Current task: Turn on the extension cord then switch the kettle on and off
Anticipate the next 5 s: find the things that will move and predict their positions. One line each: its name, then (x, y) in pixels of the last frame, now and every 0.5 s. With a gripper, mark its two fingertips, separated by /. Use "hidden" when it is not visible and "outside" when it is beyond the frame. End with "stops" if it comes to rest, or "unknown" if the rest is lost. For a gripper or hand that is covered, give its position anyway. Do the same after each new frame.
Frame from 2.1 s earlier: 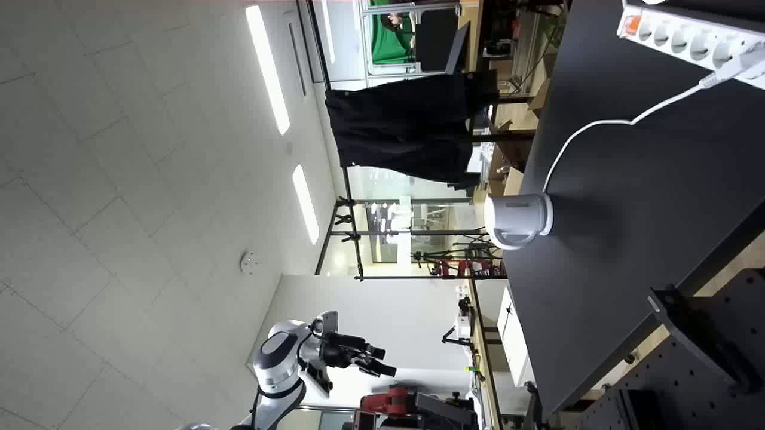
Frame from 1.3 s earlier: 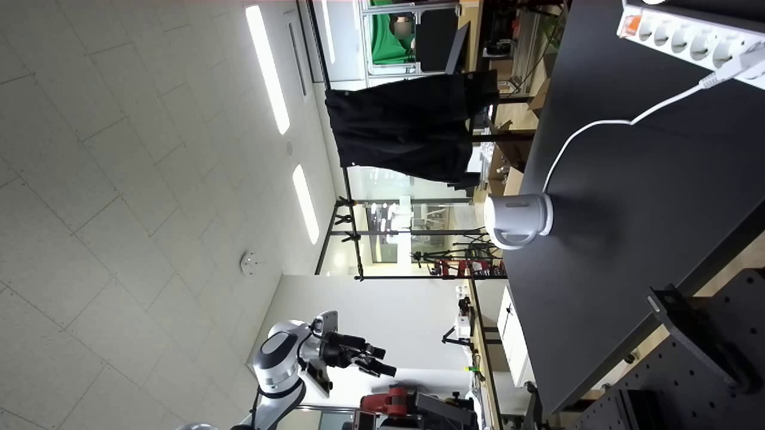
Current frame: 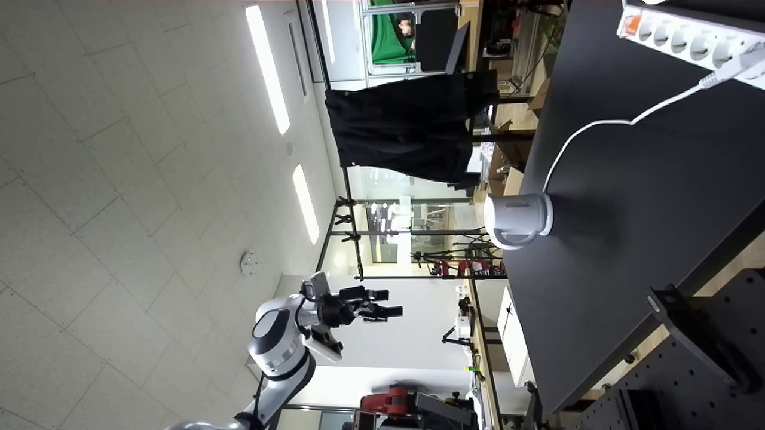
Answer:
gripper: (389, 295)/(402, 310) (390, 289)/(403, 304) (390, 289)/(403, 304) (394, 254)/(404, 273) (394, 215)/(401, 248) (401, 203)/(401, 243) (401, 203)/(401, 243) (400, 172)/(402, 214) (419, 128)/(419, 170) (410, 78)/(413, 121) (413, 79)/(415, 122)

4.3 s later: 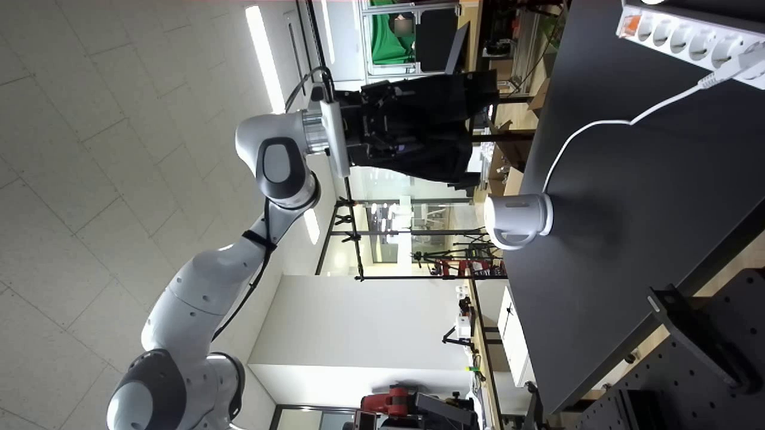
gripper: (414, 95)/(416, 137) (413, 78)/(416, 122) (413, 78)/(416, 121) (445, 22)/(447, 70) (505, 6)/(502, 30) (518, 28)/(518, 28) (519, 29)/(519, 30) (529, 30)/(528, 30) (569, 15)/(569, 16) (593, 17)/(592, 18) (610, 18)/(609, 19)

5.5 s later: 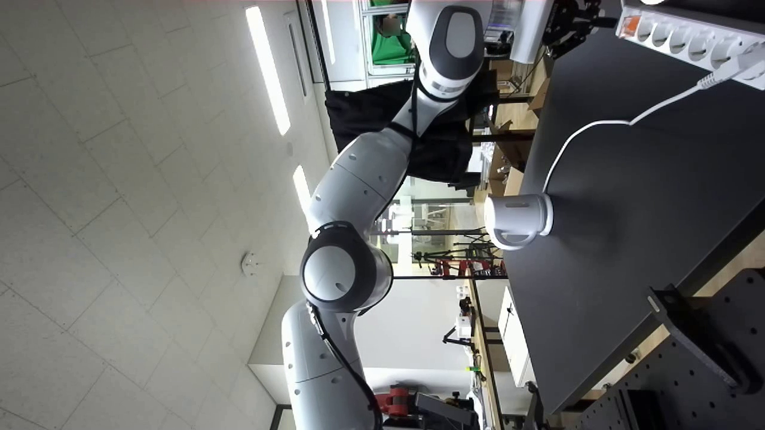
white power strip with orange switch: (702, 44) (702, 44) (702, 44) (702, 44) (702, 44) (701, 44) (701, 44) (700, 43) (698, 47) (693, 61) (690, 69)
gripper: (617, 18)/(617, 18) (622, 16)/(622, 16) (622, 15)/(622, 15) (628, 20)/(628, 21) (635, 21)/(635, 21) (637, 22)/(637, 22) (636, 21)/(636, 22) (636, 22)/(636, 22) (629, 31)/(629, 32) (558, 82)/(558, 82) (531, 123)/(531, 123)

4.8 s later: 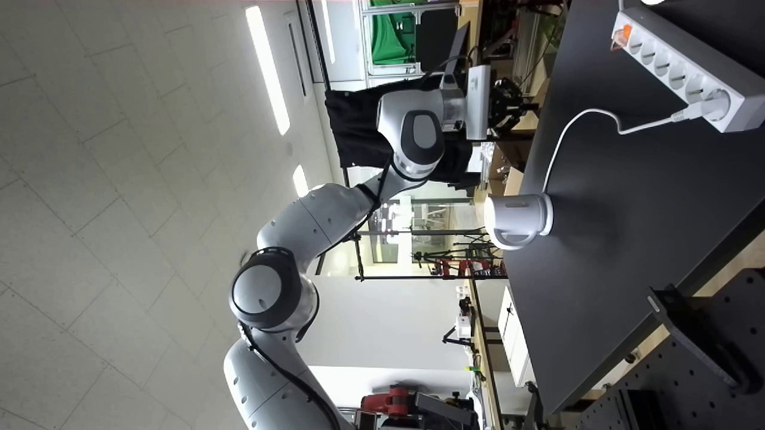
gripper: (538, 104)/(538, 104) (523, 149)/(523, 149) (503, 179)/(503, 179) (499, 185)/(499, 185) (499, 185)/(499, 186) (479, 195)/(479, 196) (469, 226)/(469, 226) (470, 235)/(470, 236) (471, 236)/(471, 236) (475, 243)/(475, 243) (480, 244)/(480, 244)

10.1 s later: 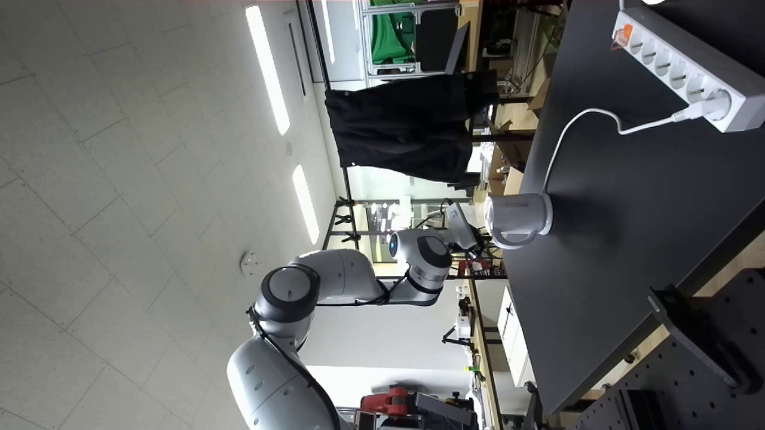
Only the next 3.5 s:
gripper: (489, 238)/(490, 239) (489, 238)/(489, 238) (490, 239)/(490, 239) (489, 238)/(490, 238) (484, 236)/(484, 236) (473, 229)/(474, 232) (468, 220)/(473, 236) (462, 214)/(470, 238)

